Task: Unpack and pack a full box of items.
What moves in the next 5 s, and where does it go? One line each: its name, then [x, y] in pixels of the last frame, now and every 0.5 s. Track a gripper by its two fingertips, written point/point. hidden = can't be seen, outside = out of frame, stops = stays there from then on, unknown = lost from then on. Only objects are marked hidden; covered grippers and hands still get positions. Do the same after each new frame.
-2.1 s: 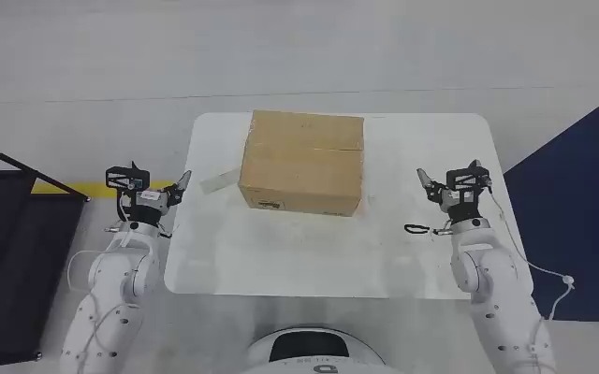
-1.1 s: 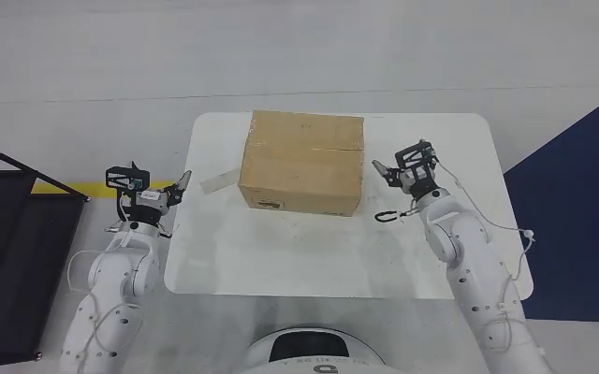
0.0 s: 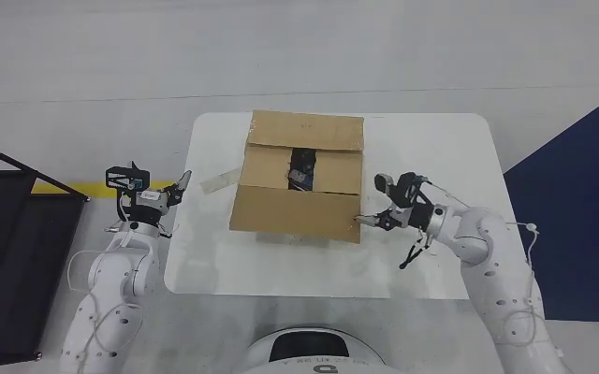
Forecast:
cardboard box: [300, 173] [300, 173] [300, 173] [301, 173] [305, 171] [305, 171] [308, 167] [309, 160] [309, 156] [307, 150] [307, 150]
robot's right gripper: [354, 224]/[375, 178] [354, 223]/[379, 180] [346, 181]/[383, 142] [339, 147]/[385, 117] [340, 93]/[396, 65] [312, 153]/[347, 103] [328, 145]/[361, 102] [335, 96]/[383, 61] [341, 100]/[364, 85] [312, 86]/[358, 61] [319, 82]/[367, 74]

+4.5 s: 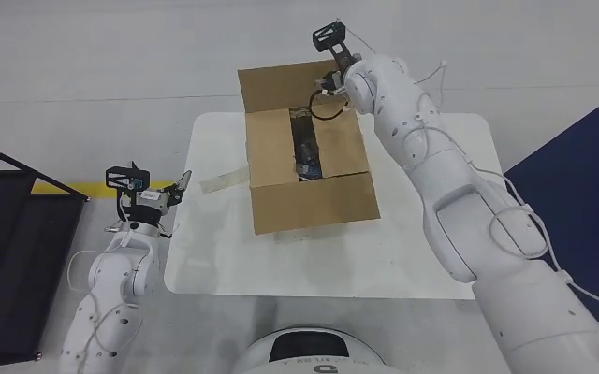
cardboard box: [307, 150] [307, 150] [307, 150] [307, 149] [306, 148] [306, 148] [306, 148] [306, 148] [306, 148] [306, 151] [306, 168]
robot's right gripper: [312, 86]/[358, 61] [319, 82]/[367, 74] [313, 90]/[361, 84] [305, 67]/[353, 60] [316, 43]/[357, 46] [293, 75]/[325, 59] [290, 92]/[327, 86] [290, 132]/[309, 108] [279, 161]/[293, 132] [288, 188]/[294, 155] [288, 200]/[295, 168]

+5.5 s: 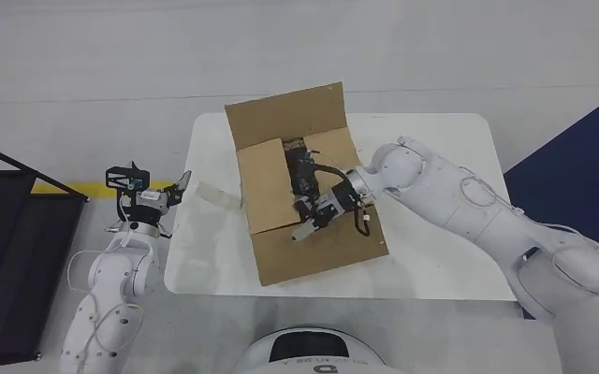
cardboard box: [305, 184] [306, 194] [307, 203] [308, 209] [307, 205] [307, 201] [310, 199] stops
flanged metal cylinder: hidden hidden hidden [301, 190] [301, 190] [303, 189] [308, 188] [313, 187] [314, 187] hidden hidden
robot's left gripper: [130, 164]/[192, 173] [130, 164]/[192, 173] [130, 164]/[192, 173] [130, 164]/[192, 173] [162, 170]/[215, 191] [192, 158]/[237, 187] [198, 134]/[244, 162] [205, 116]/[251, 141] [173, 154]/[224, 173] [153, 171]/[204, 189] [130, 173]/[183, 189]
robot's right gripper: [297, 241]/[298, 214] [322, 212]/[315, 178] [269, 137]/[293, 119] [253, 125]/[286, 120] [313, 116]/[324, 101] [374, 161]/[377, 145] [375, 184]/[379, 175] [386, 188]/[383, 178] [378, 179]/[371, 160] [303, 199]/[320, 178] [268, 197]/[279, 185]

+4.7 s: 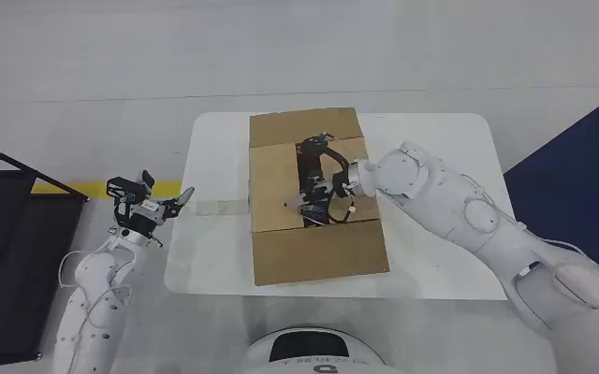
robot's left gripper: [144, 172]/[195, 190] [118, 172]/[174, 186] [114, 159]/[172, 174] [177, 158]/[227, 187] [202, 155]/[245, 184] [233, 118]/[280, 158] [299, 146]/[331, 186] [348, 130]/[382, 176] [357, 119]/[392, 163] [206, 97]/[271, 131] [119, 130]/[183, 145]
robot's right gripper: [285, 206]/[310, 188] [272, 207]/[268, 192] [217, 247]/[234, 217] [250, 198]/[252, 171] [396, 174]/[390, 152] [391, 177]/[387, 175] [384, 179]/[374, 181] [429, 169]/[407, 174] [499, 197]/[473, 180] [401, 221]/[385, 189] [320, 207]/[334, 178]

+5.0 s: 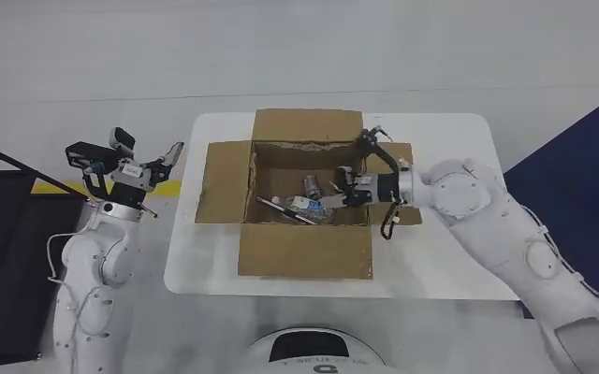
small yellowish part: hidden hidden hidden hidden [373, 151] [396, 167] [435, 193] [446, 207] [438, 213] stops
robot's right gripper: [320, 207]/[334, 178] [309, 199]/[339, 171] [324, 192]/[345, 175] [326, 180]/[328, 178] [320, 152]/[323, 150] [434, 169]/[437, 169] [433, 181]/[436, 180] [443, 217]/[446, 217] [433, 222]/[436, 222] [428, 220]/[448, 218] [433, 210]/[458, 208]

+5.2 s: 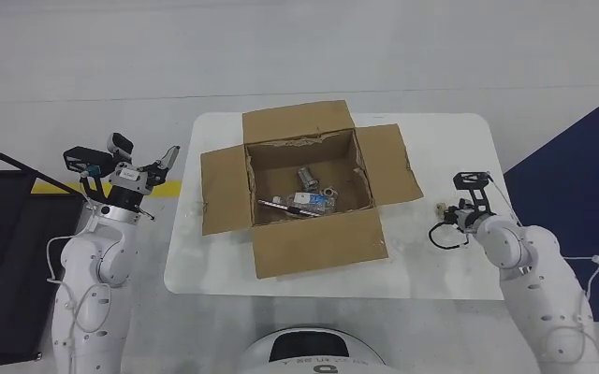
flanged metal cylinder: [307, 179] [307, 179] [307, 179] [307, 179] [307, 179] [307, 179] [304, 174] [300, 167] [305, 161] [340, 161] [391, 165]
robot's right gripper: [435, 207]/[460, 205] [432, 200]/[478, 188] [425, 188]/[473, 168] [317, 199]/[345, 146] [305, 190]/[316, 157] [312, 191]/[322, 158] [306, 188]/[312, 168] [305, 174]/[306, 173] [305, 166]/[306, 165] [367, 173]/[368, 171] [379, 163]/[380, 162]

